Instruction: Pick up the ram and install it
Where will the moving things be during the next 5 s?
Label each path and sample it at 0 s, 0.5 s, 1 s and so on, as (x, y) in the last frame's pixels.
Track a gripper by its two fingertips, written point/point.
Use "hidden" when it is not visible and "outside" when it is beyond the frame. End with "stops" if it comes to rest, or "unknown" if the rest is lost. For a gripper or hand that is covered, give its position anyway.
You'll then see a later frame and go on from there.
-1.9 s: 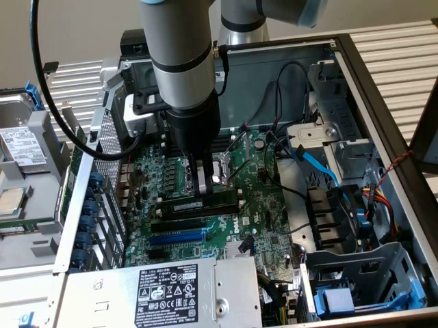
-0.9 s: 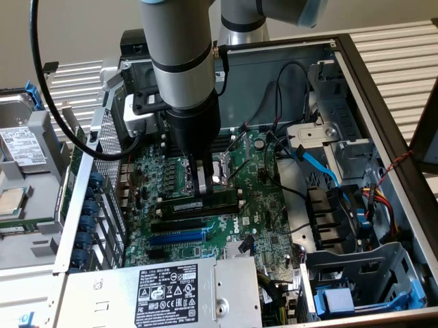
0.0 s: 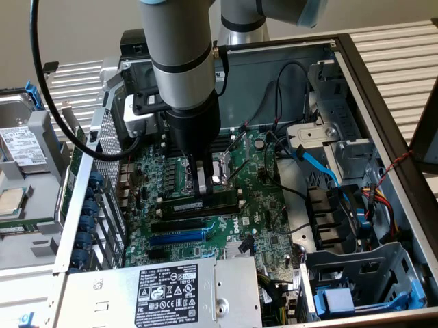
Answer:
black robot gripper: (205, 201)/(205, 197) (205, 201)/(205, 197) (205, 201)/(205, 197) (205, 203)/(205, 196) (205, 203)/(205, 194) (205, 201)/(204, 192) (205, 198)/(204, 188) (205, 194)/(204, 184) stops

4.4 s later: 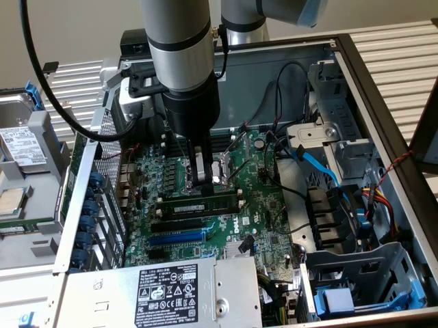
black robot gripper: (205, 194)/(204, 184) (204, 192)/(204, 186) (203, 192)/(203, 188) (201, 193)/(201, 189) (200, 194)/(199, 190) (199, 194)/(199, 191) (200, 195)/(200, 191) stops

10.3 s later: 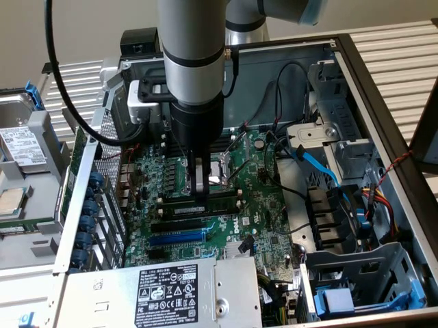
black robot gripper: (201, 201)/(201, 197) (201, 201)/(201, 197) (200, 198)/(200, 195) (199, 193)/(199, 190) stops

